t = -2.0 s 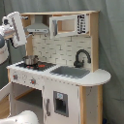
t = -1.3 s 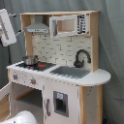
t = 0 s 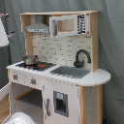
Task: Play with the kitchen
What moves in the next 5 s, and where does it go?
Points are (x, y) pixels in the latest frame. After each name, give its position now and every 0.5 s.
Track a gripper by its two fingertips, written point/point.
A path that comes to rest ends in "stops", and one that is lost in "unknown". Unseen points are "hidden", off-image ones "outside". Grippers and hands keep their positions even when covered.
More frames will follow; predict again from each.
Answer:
gripper: (10, 15)/(15, 30) (14, 17)/(19, 32) (18, 18)/(23, 34) (24, 17)/(29, 33) (34, 17)/(38, 34) (45, 19)/(47, 35) (54, 20)/(56, 37) (56, 24)/(57, 34) (60, 29)/(60, 29) (65, 29)/(65, 29) (68, 27)/(68, 27)

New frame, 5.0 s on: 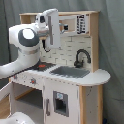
white microwave door with keypad: (69, 26) (69, 26) (69, 26) (68, 25) (68, 25) (68, 25) (68, 24) (69, 24) (70, 23) (70, 23) (71, 23)
gripper: (68, 27)/(68, 27) (67, 26)/(67, 26) (63, 27)/(63, 27) (58, 26)/(58, 26) (56, 25)/(56, 25) (54, 24)/(54, 24) (53, 23)/(53, 23) (53, 23)/(53, 23) (56, 24)/(56, 24) (57, 24)/(57, 24) (59, 24)/(59, 24)

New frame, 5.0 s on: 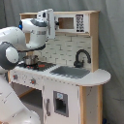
gripper: (59, 24)/(59, 24) (57, 22)/(57, 22) (50, 19)/(50, 19) (48, 16)/(49, 21) (45, 12)/(47, 24) (40, 13)/(42, 25) (35, 14)/(38, 27) (28, 17)/(32, 29) (17, 21)/(21, 33) (2, 26)/(8, 37) outside

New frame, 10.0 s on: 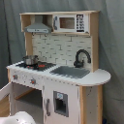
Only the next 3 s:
white oven door with window: (4, 105) (4, 105) (5, 107) (10, 108) (15, 108) (20, 108) (25, 108)
gripper: outside outside outside (8, 99)/(7, 108) (17, 97)/(17, 107) (23, 94)/(22, 104) (27, 92)/(26, 103)

